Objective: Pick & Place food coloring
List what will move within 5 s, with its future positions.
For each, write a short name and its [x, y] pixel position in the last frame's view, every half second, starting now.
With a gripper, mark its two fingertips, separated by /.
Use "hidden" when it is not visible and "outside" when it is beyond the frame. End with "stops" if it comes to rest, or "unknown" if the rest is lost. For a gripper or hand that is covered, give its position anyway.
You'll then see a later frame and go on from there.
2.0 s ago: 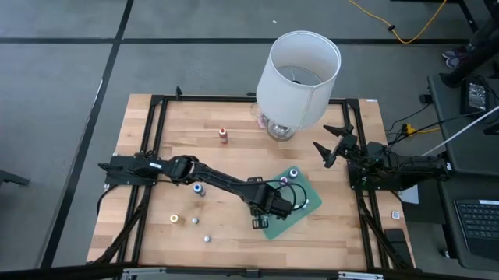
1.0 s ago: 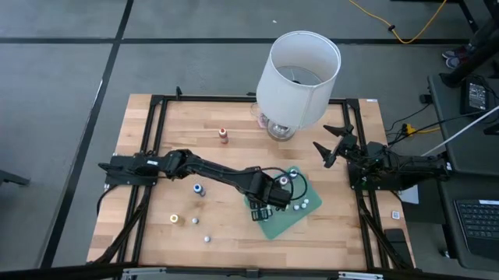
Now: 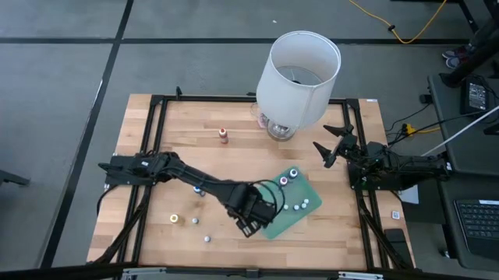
robot's left gripper: [233, 207]/[241, 218] [215, 221]/[225, 230] [208, 220]/[219, 227] [199, 217]/[209, 225] [191, 214]/[199, 223] [193, 217]/[200, 227] [193, 216]/[199, 226] [194, 218]/[198, 224] [198, 217]/[199, 219] [215, 207]/[217, 209] [239, 203]/[241, 205]

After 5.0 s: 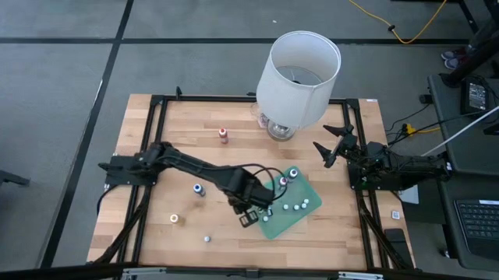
robot's left gripper: [239, 203]/[241, 205] [251, 203]/[252, 205] [252, 206]/[253, 208] [252, 204]/[254, 209] [253, 202]/[255, 207] [252, 204]/[255, 212] [232, 213]/[236, 227] [211, 225]/[211, 240] [209, 228]/[208, 243] stops

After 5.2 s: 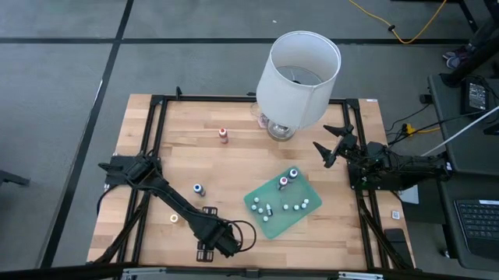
small red food coloring bottle: [257, 201] [257, 201] [257, 201] hidden hidden hidden hidden hidden hidden [267, 193] [267, 193]
robot's left gripper: [208, 231]/[207, 241] [212, 230]/[211, 233] [227, 213]/[228, 216] [250, 203]/[251, 206] [253, 198]/[255, 201] [253, 197]/[255, 200] [251, 200]/[252, 203] [251, 202]/[252, 205] [251, 203]/[253, 208] [252, 192]/[256, 201] [247, 166]/[251, 177]

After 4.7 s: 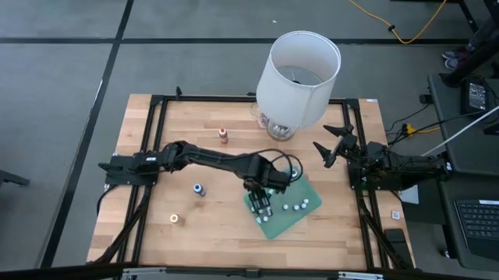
robot's left gripper: [251, 182]/[255, 192] [243, 164]/[246, 176] [222, 151]/[227, 162] [208, 122]/[217, 130] [217, 124]/[226, 132] [221, 128]/[229, 136] [221, 131]/[225, 135] [221, 136]/[224, 140] [218, 160]/[221, 165] [234, 177]/[235, 183] [259, 180]/[261, 186]

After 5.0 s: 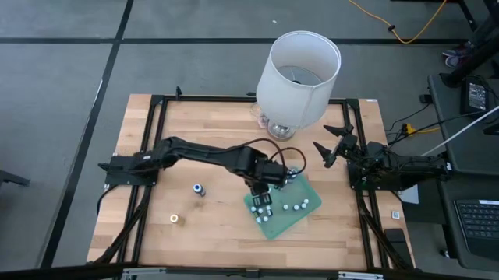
robot's left gripper: [259, 180]/[261, 186] [258, 187]/[259, 193] [259, 190]/[260, 196] [258, 189]/[260, 199] [254, 184]/[257, 195] [234, 181]/[239, 194] [208, 176]/[215, 187] [196, 181]/[202, 192] [197, 183]/[202, 194] [198, 187]/[201, 192] [206, 181]/[209, 186]

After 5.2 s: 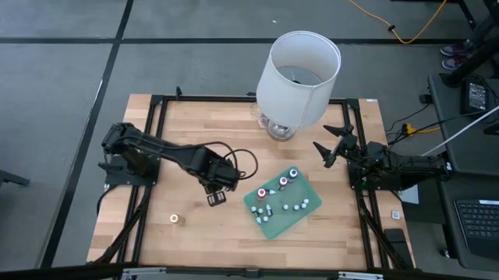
robot's left gripper: [213, 178]/[215, 184] [237, 183]/[238, 190] [246, 189]/[248, 195] [246, 191]/[248, 197] [244, 191]/[245, 197] [244, 186]/[246, 198] [243, 183]/[247, 194] [219, 182]/[226, 191] [188, 193]/[197, 201] [179, 208]/[187, 217] [173, 213]/[181, 222]

